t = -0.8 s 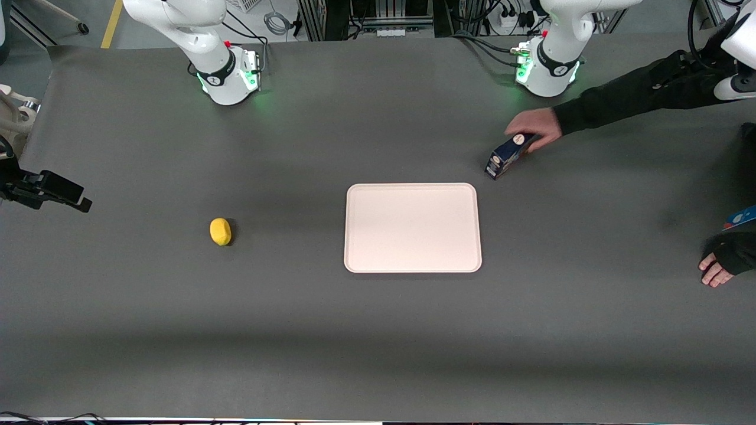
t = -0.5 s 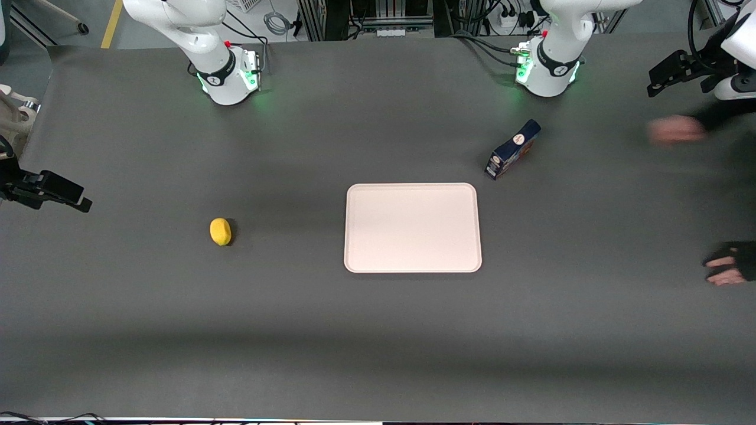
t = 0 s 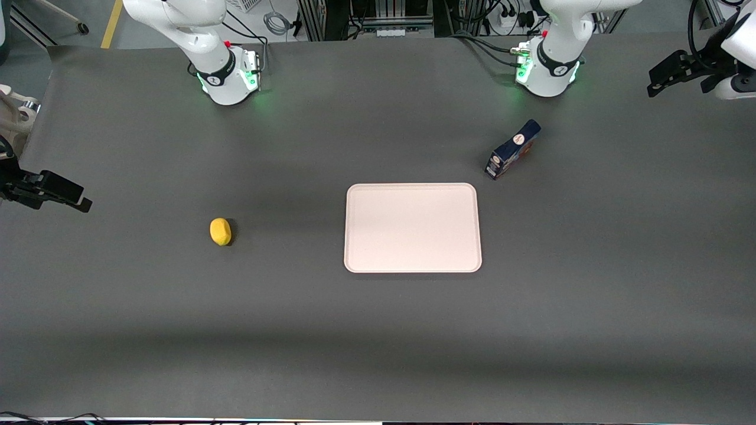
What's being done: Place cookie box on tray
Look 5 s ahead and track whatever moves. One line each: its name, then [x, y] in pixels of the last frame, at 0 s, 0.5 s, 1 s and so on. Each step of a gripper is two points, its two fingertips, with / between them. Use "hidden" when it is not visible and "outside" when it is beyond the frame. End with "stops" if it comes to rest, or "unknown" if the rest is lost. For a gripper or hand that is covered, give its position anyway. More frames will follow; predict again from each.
dark blue cookie box: [513, 149] [513, 149] [513, 149] [513, 149] [513, 149] [513, 149] [512, 151] [512, 158] [529, 168] [523, 179] [480, 216]
right gripper: [647, 87]/[651, 97] [648, 87]/[652, 97] outside outside [530, 110]/[552, 119] [503, 141]/[523, 150] [502, 149]/[519, 157] [503, 156]/[519, 162] [521, 164]/[537, 170] [519, 175]/[534, 181] [474, 215]/[488, 217]

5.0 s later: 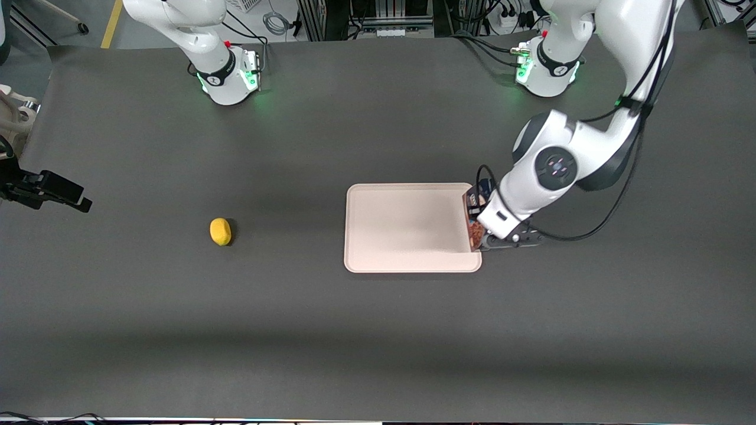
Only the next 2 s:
right gripper: [474, 215]/[488, 217] [467, 221]/[482, 222] [479, 213]/[497, 217] [568, 158]/[583, 166] [666, 102]/[670, 111]

